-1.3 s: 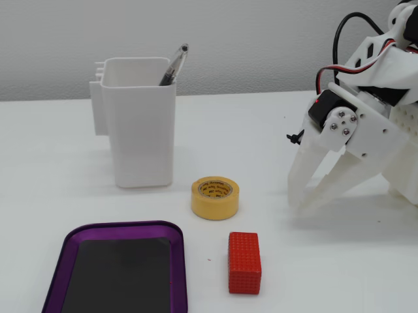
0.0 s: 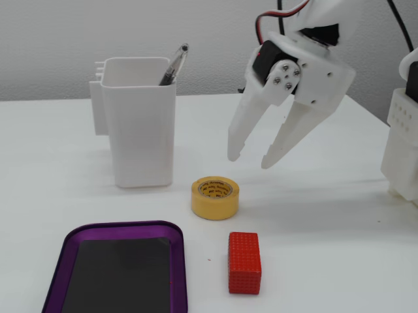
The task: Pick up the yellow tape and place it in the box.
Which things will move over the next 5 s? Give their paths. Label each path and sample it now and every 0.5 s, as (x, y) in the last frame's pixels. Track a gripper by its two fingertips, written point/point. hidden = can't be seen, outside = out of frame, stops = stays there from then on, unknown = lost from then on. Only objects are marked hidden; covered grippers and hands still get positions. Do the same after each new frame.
yellow tape roll: (215, 198) (215, 198) (224, 179) (197, 163) (153, 212) (135, 251) (133, 254) (132, 258) stops
gripper: (259, 134)/(255, 124) (244, 159)/(239, 149) (244, 168)/(243, 167) (234, 125)/(233, 124) (166, 190)/(165, 189) (174, 226)/(171, 219) (173, 115)/(164, 103) (279, 85)/(264, 75) (273, 152)/(266, 140) (285, 172)/(279, 160) (299, 174)/(299, 174)

